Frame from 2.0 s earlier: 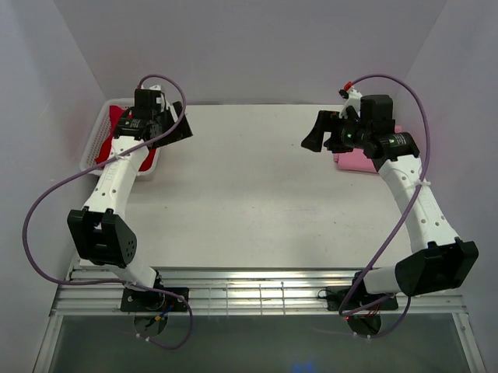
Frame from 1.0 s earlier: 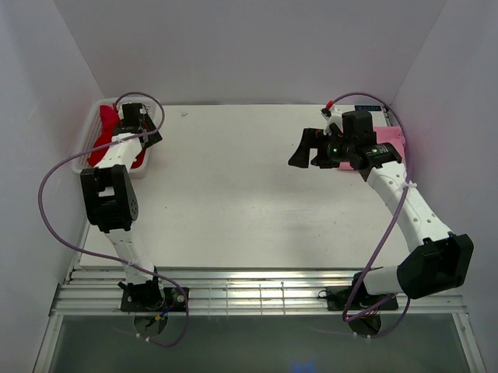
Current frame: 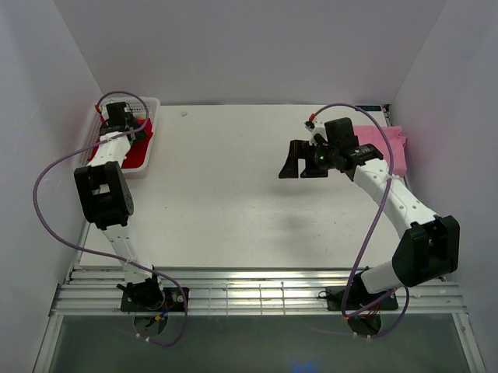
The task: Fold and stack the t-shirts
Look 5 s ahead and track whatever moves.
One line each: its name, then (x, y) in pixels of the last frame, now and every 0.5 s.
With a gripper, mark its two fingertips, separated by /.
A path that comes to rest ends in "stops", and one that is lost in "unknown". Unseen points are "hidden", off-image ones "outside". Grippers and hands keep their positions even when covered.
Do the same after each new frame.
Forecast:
red t-shirt: (124, 142) (124, 142) (162, 120) (247, 145) (237, 197) (237, 197) (237, 197) (237, 197) (237, 196) (246, 116) (262, 187)
left gripper: (146, 138)/(138, 123) (140, 142)/(137, 139) (183, 88)/(180, 83) (204, 126)/(201, 119) (218, 195)/(209, 181) (248, 170)/(235, 171) (265, 189)/(249, 189) (260, 193)/(248, 193) (250, 188)/(246, 188) (174, 97)/(172, 94) (216, 223)/(209, 225)
right gripper: (279, 177)/(301, 176) (279, 179)/(301, 178) (271, 185)/(292, 183) (274, 191)/(295, 190) (278, 196)/(299, 194) (274, 205)/(288, 204) (271, 205)/(283, 205) (269, 211)/(279, 210) (274, 208)/(278, 208) (302, 110)/(306, 114) (313, 220)/(317, 220)

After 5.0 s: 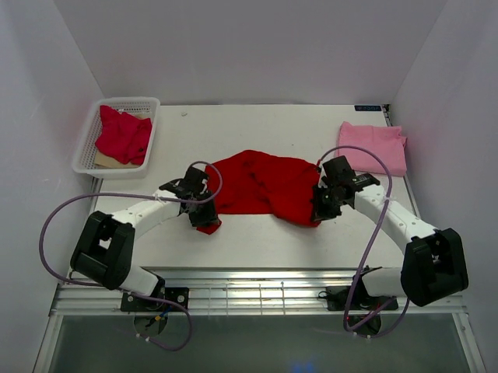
red t-shirt: (262, 186) (267, 192) (267, 193) (264, 195) (262, 196) (261, 196) (261, 196) (261, 196) (261, 196) (264, 197) (265, 197)
left gripper: (216, 223)/(209, 225) (233, 189)/(215, 194) (234, 197)/(218, 202) (217, 203)/(209, 207) (206, 210)/(196, 216) (218, 203)/(201, 212) (236, 205)/(216, 212) (241, 215)/(220, 218) (237, 215)/(220, 219) (233, 215)/(224, 218) (232, 215)/(226, 218)
right gripper: (313, 220)/(317, 220) (300, 192)/(315, 192) (303, 195)/(316, 195) (304, 196)/(316, 195) (303, 194)/(315, 193) (301, 189)/(311, 188) (302, 187)/(308, 186) (303, 188)/(307, 187) (303, 189)/(307, 188) (308, 189)/(313, 189) (311, 189)/(315, 189)

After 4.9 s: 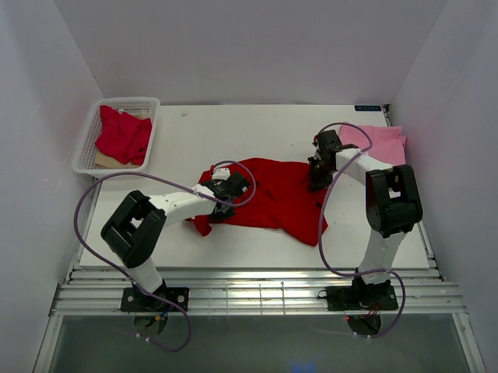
red t-shirt: (265, 197) (265, 197) (265, 197) (265, 197) (273, 198) (276, 197) (267, 202) stops
left gripper: (232, 215)/(226, 218) (232, 215)/(226, 218) (232, 215)/(226, 218) (231, 215)/(226, 218) (236, 196)/(231, 199) (227, 179)/(223, 181) (198, 212)/(193, 215) (200, 211)/(187, 218) (199, 210)/(187, 217) (198, 210)/(188, 217) (194, 212)/(188, 215)
right gripper: (310, 190)/(315, 189) (311, 189)/(316, 188) (311, 189)/(316, 189) (310, 192)/(315, 191) (313, 183)/(320, 181) (311, 171)/(324, 172) (310, 191)/(322, 191) (308, 191)/(320, 191) (292, 183)/(306, 183) (288, 182)/(300, 182) (290, 185)/(295, 183)

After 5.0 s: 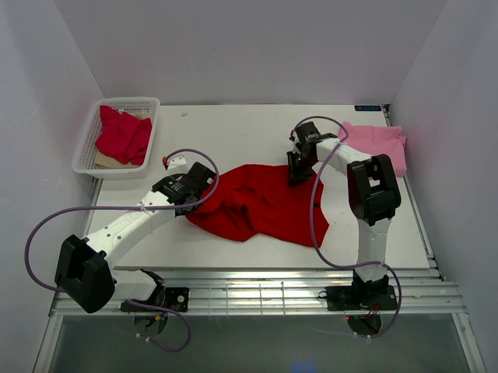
red t-shirt: (264, 203) (263, 194) (251, 140) (252, 166) (249, 168) (247, 169) (247, 169) (245, 168) (253, 201) (266, 182) (271, 121)
left gripper: (194, 212)/(188, 215) (195, 193)/(191, 196) (195, 131)/(192, 134) (194, 201)/(190, 205) (191, 211)/(187, 215) (191, 214)/(186, 218) (191, 214)/(186, 218) (189, 203)/(185, 207) (182, 199)/(179, 202) (207, 131)/(204, 134) (193, 76)/(190, 80)
right gripper: (290, 185)/(295, 183) (295, 171)/(299, 169) (317, 142)/(320, 143) (321, 184)/(326, 183) (319, 202)/(330, 200) (313, 210)/(327, 208) (313, 208)/(317, 207) (314, 179)/(318, 179) (321, 173)/(325, 175) (316, 126)/(320, 129) (327, 78)/(331, 81)

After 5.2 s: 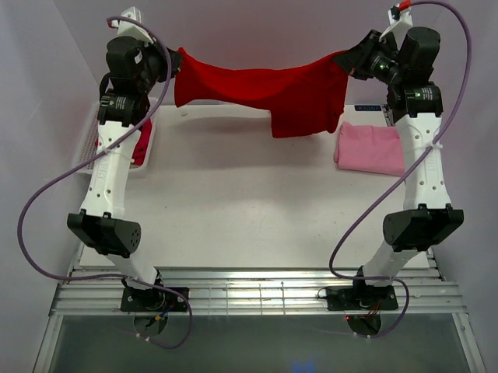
red t-shirt: (272, 91) (253, 153) (250, 172) (257, 183) (258, 189) (258, 189) (256, 187) (254, 181) (254, 178) (252, 178) (254, 185)
left gripper: (181, 56)/(180, 60) (189, 189)/(187, 192) (181, 206)/(178, 210) (177, 208)/(173, 213) (190, 199)/(176, 208) (217, 190)/(203, 196) (233, 203)/(219, 207) (233, 200)/(219, 203) (229, 192)/(215, 196) (224, 202)/(210, 206) (217, 216)/(203, 221)
right gripper: (335, 58)/(338, 62) (314, 173)/(318, 175) (324, 206)/(327, 206) (334, 233)/(338, 233) (329, 229)/(340, 231) (323, 212)/(328, 211) (317, 198)/(322, 197) (313, 178)/(317, 178) (316, 185)/(320, 185) (315, 204)/(320, 203) (311, 224)/(315, 223)

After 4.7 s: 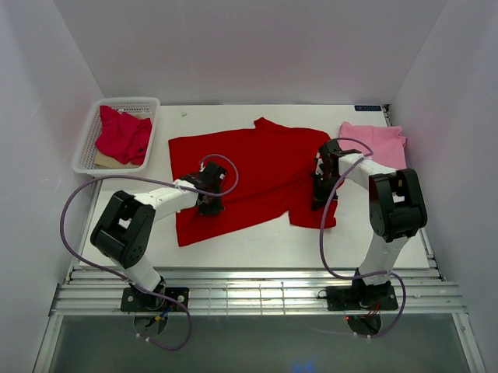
red t-shirt: (252, 178) (255, 191) (256, 198) (257, 202) (257, 203) (257, 203) (255, 207) (251, 212) stops
left gripper: (222, 210)/(208, 214) (214, 218)/(201, 223) (235, 185)/(221, 190) (254, 161)/(240, 165) (265, 165)/(252, 168) (265, 172)/(253, 175) (263, 176)/(251, 179) (262, 179)/(249, 181) (256, 182)/(242, 186) (248, 186)/(235, 189) (246, 189)/(232, 192)
right gripper: (313, 209)/(317, 208) (308, 232)/(313, 231) (298, 175)/(307, 175) (289, 140)/(302, 141) (284, 139)/(297, 141) (289, 146)/(296, 146) (291, 165)/(295, 165) (285, 188)/(290, 188) (279, 170)/(292, 167) (278, 171)/(289, 170) (282, 160)/(289, 159)

